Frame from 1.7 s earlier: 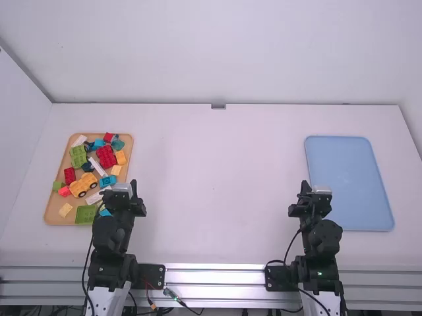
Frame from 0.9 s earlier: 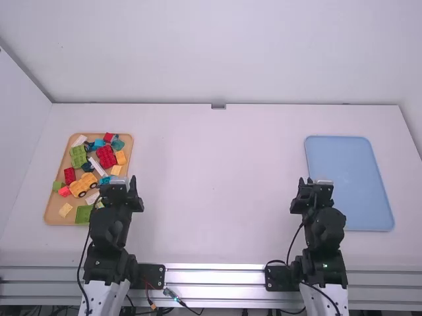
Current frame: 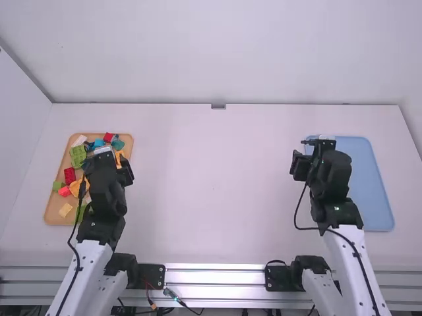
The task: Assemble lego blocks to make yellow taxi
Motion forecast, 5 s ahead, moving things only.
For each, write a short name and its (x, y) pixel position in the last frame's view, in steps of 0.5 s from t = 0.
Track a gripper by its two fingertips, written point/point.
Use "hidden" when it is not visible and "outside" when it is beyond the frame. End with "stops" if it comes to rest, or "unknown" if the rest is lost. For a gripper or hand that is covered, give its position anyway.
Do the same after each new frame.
yellow wheeled car base: (84, 185) (84, 185) (84, 185) (84, 185) (84, 185) (84, 185) (84, 185) (80, 175) (99, 151) (149, 154) (195, 178)
robot's left gripper: (97, 162)/(120, 156) (64, 155)/(95, 145) (32, 155)/(67, 152) (57, 150)/(79, 165) (74, 164)/(86, 182) (83, 173)/(95, 191) (88, 176)/(94, 183) (82, 176)/(91, 183) (81, 136)/(94, 141) (158, 136)/(165, 147) (208, 174)/(208, 187)
robot's right gripper: (294, 150)/(317, 152) (290, 137)/(318, 139) (288, 134)/(317, 136) (286, 134)/(315, 136) (284, 133)/(314, 135) (285, 131)/(314, 133) (284, 131)/(314, 133) (284, 131)/(313, 133) (283, 131)/(312, 133) stops

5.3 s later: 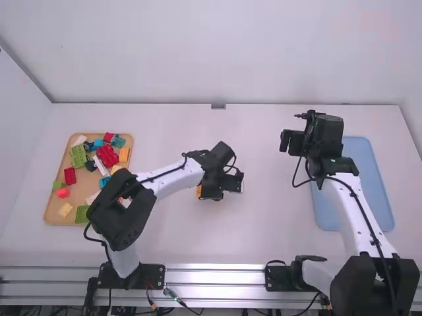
robot's left gripper: (218, 183)/(217, 196) (217, 185)/(217, 198) (218, 179)/(217, 204) (200, 149)/(204, 175) (97, 121)/(128, 131) (42, 168)/(68, 148) (60, 195)/(65, 167) (64, 207)/(58, 182) (70, 215)/(58, 195) (65, 218)/(51, 198) (75, 216)/(63, 201)

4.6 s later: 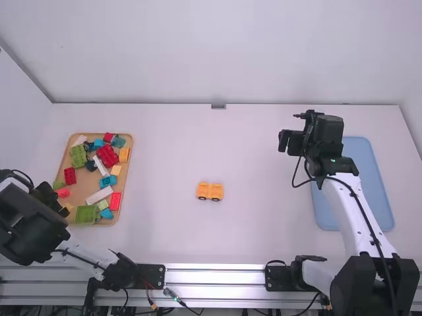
small pale yellow brick: (65, 210) hidden hidden hidden hidden hidden hidden hidden hidden (175, 190) (175, 190)
robot's left gripper: (66, 216)/(53, 197) (75, 214)/(64, 202) (72, 214)/(67, 209) (71, 213)/(67, 209) (63, 200)/(61, 194) (103, 167)/(104, 160) (158, 163)/(159, 157) (174, 182)/(175, 176) (176, 191)/(176, 185) (177, 202)/(180, 178) (166, 175)/(185, 156)

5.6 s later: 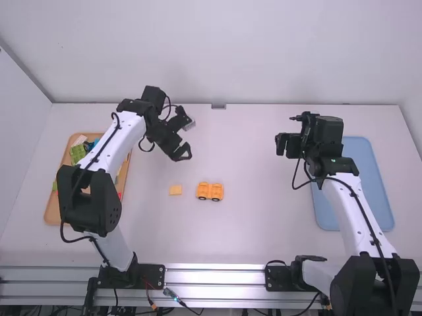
small pale yellow brick: (175, 190) (175, 190) (175, 190) (175, 190) (175, 190) (175, 190) (175, 189) (176, 189) (180, 186) (189, 182) (197, 184)
robot's left gripper: (174, 140)/(190, 155) (177, 154)/(177, 177) (174, 165)/(175, 189) (174, 172)/(175, 195) (174, 176)/(177, 200) (175, 176)/(178, 200) (176, 181)/(178, 196) (177, 185)/(178, 192) (177, 181)/(179, 186) (194, 176)/(194, 182) (198, 179)/(198, 186)
robot's right gripper: (276, 137)/(304, 136) (249, 159)/(265, 137) (233, 180)/(246, 154) (221, 188)/(229, 163) (207, 199)/(212, 176) stops

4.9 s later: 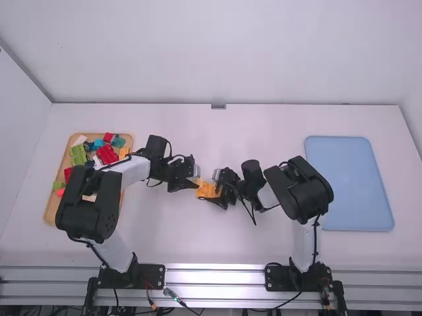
small pale yellow brick: (196, 183) (200, 187) stops
robot's left gripper: (198, 179)/(198, 185) (202, 183)/(201, 189) (205, 184)/(204, 191) (204, 185)/(203, 191) (204, 184)/(204, 190) (203, 179)/(203, 195) (203, 183)/(203, 184) (205, 188)/(205, 188) (205, 189)/(205, 189) (202, 188)/(202, 188) (155, 127)/(175, 146)
robot's right gripper: (207, 198)/(213, 175) (209, 196)/(213, 182) (209, 197)/(212, 183) (209, 198)/(212, 183) (208, 197)/(210, 182) (208, 197)/(210, 183) (208, 197)/(210, 183) (208, 197)/(210, 183) (208, 197)/(211, 183) (208, 198)/(210, 183) (208, 202)/(212, 179)

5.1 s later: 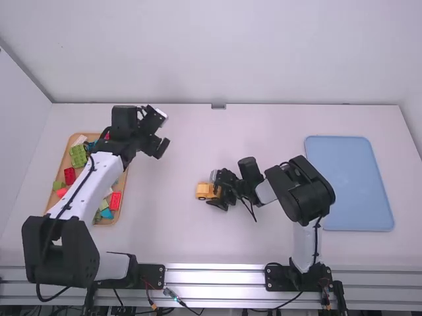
robot's left gripper: (144, 125)/(167, 141) (110, 134)/(137, 137) (109, 153)/(134, 152) (103, 157)/(126, 152) (104, 162)/(125, 161) (103, 161)/(120, 162) (107, 167)/(120, 167) (109, 169)/(121, 169) (112, 171)/(123, 172) (116, 172)/(119, 172) (114, 160)/(118, 160)
robot's right gripper: (208, 201)/(213, 178) (223, 200)/(233, 178) (232, 190)/(244, 168) (231, 185)/(245, 162) (231, 184)/(245, 162) (231, 183)/(244, 161) (231, 183)/(244, 161) (231, 183)/(244, 161) (231, 183)/(245, 161) (231, 183)/(245, 161) (236, 174)/(254, 155)

